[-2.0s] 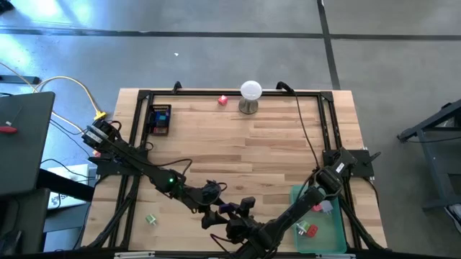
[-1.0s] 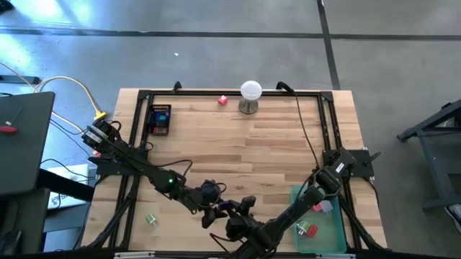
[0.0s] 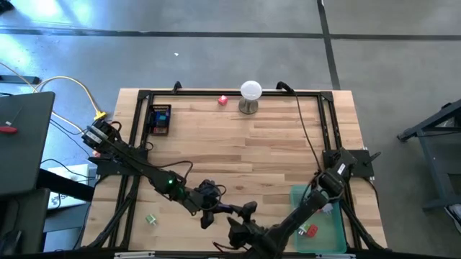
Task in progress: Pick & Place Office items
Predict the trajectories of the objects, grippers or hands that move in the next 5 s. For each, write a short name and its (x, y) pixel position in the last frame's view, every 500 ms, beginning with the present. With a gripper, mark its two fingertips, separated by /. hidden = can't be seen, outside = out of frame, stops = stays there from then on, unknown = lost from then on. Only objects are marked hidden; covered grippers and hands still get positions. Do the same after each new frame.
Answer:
small purple item: (225, 208) (226, 206) (200, 145) hidden hidden hidden hidden hidden hidden (176, 118) (176, 118)
black mesh basket: (160, 119) (160, 119) (160, 119) (160, 119) (160, 120) (160, 120) (159, 119) (160, 119) (167, 121) (172, 122) (172, 122)
robot's left gripper: (225, 207)/(226, 209) (226, 205)/(226, 207) (208, 143)/(209, 145) (166, 114)/(168, 115) (154, 115)/(156, 115) (158, 115)/(161, 116) (155, 117)/(158, 117) (156, 117)/(159, 118) (159, 122)/(167, 125) (164, 116)/(176, 120) (152, 152)/(160, 163)
robot's right gripper: (229, 217)/(232, 207) (238, 228)/(242, 218) (246, 218)/(249, 211) (249, 194)/(252, 187) (254, 185)/(257, 178) (252, 179)/(255, 173) stops

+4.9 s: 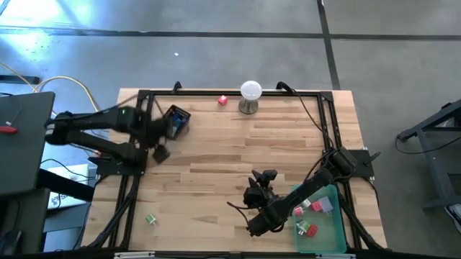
robot's left gripper: (156, 142)/(164, 152) (150, 175)/(161, 181) (154, 203)/(163, 211) (151, 209)/(164, 211) (154, 208)/(163, 217) (155, 210)/(149, 224) (153, 209)/(145, 222) (153, 206)/(145, 217) (157, 209)/(147, 218) (158, 212)/(147, 221) (157, 217)/(151, 222)
robot's right gripper: (250, 176)/(253, 170) (249, 177)/(252, 171) (249, 177)/(252, 171) (249, 178)/(252, 172) (249, 179)/(252, 173) (247, 179)/(250, 173) (242, 182)/(244, 176) stops

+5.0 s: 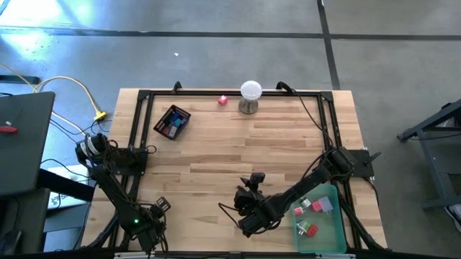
green and silver plug: hidden hidden (200, 180) (222, 168) (231, 167) (232, 168) (231, 176) (228, 196) (224, 215) (220, 228) (206, 244)
robot's left gripper: (157, 217)/(151, 222) (163, 210)/(161, 216) (198, 180)/(198, 185) (223, 158)/(223, 162) (235, 162)/(236, 166) (236, 161)/(237, 165) (236, 162)/(237, 165) (236, 197)/(236, 201) (231, 218)/(231, 224) (227, 226)/(226, 233) (217, 239)/(215, 247)
robot's right gripper: (239, 184)/(241, 178) (239, 187)/(241, 181) (244, 195)/(247, 188) (245, 186)/(251, 179) (249, 189)/(254, 183) (250, 187)/(250, 186) (241, 184)/(246, 178) (248, 193)/(255, 182) (249, 219)/(253, 206) (244, 239)/(245, 220) (239, 249)/(237, 223)

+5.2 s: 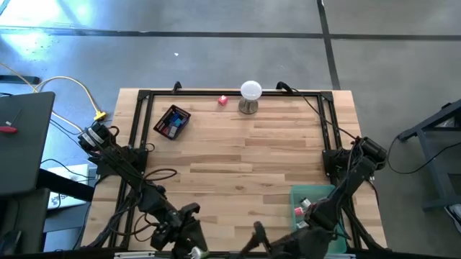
green and silver plug: (198, 253) (202, 253) (212, 243) (216, 238) (223, 231) (225, 228) (224, 230) (224, 231) (225, 232) (225, 233) (235, 220)
robot's left gripper: (207, 253)/outside (210, 254)/outside (219, 244)/(217, 251) (224, 239)/(222, 245) (231, 229)/(229, 236) (232, 228)/(229, 235) (232, 229)/(229, 236) (231, 231)/(228, 238) (230, 234)/(227, 240) (231, 232)/(225, 242) (233, 215)/(230, 228)
robot's right gripper: outside/(235, 253) outside/(228, 240) outside/(226, 241) (231, 251)/(221, 228) (230, 249)/(219, 227) (229, 249)/(219, 227) (226, 242)/(221, 231) (226, 243)/(221, 233) (226, 242)/(222, 234) (226, 242)/(222, 234) (228, 230)/(226, 222)

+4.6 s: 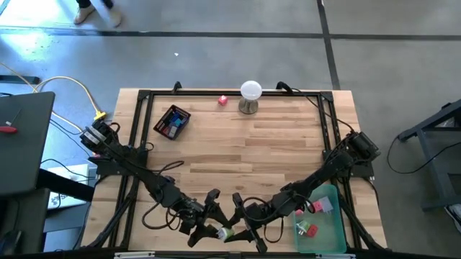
green and silver plug: (225, 233) (237, 217) (260, 196) (297, 201) hidden hidden hidden hidden hidden hidden hidden
robot's left gripper: (232, 230)/(227, 241) (233, 211)/(231, 223) (233, 188)/(232, 198) (231, 179)/(230, 188) (230, 181)/(229, 189) (229, 183)/(227, 192) (229, 183)/(227, 192) (229, 183)/(227, 192) (226, 186)/(224, 195) (227, 183)/(225, 194) (229, 168)/(228, 185)
robot's right gripper: (226, 242)/(222, 234) (231, 224)/(231, 216) (256, 202)/(258, 196) (292, 205)/(296, 200) (320, 206)/(325, 204) (328, 205)/(334, 202) (328, 204)/(334, 201) (324, 204)/(335, 200) (323, 201)/(334, 196) (308, 194)/(318, 188) (291, 187)/(296, 176)

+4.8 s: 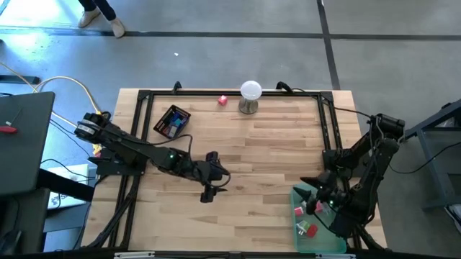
robot's left gripper: (229, 174)/(227, 191) (224, 155)/(225, 171) (218, 128)/(224, 138) (209, 110)/(218, 117) (213, 107)/(222, 115) (216, 105)/(225, 111) (215, 98)/(225, 104) stops
robot's right gripper: (295, 187)/(301, 179) (285, 178)/(292, 167) (279, 164)/(288, 154) (277, 161)/(286, 151) stops

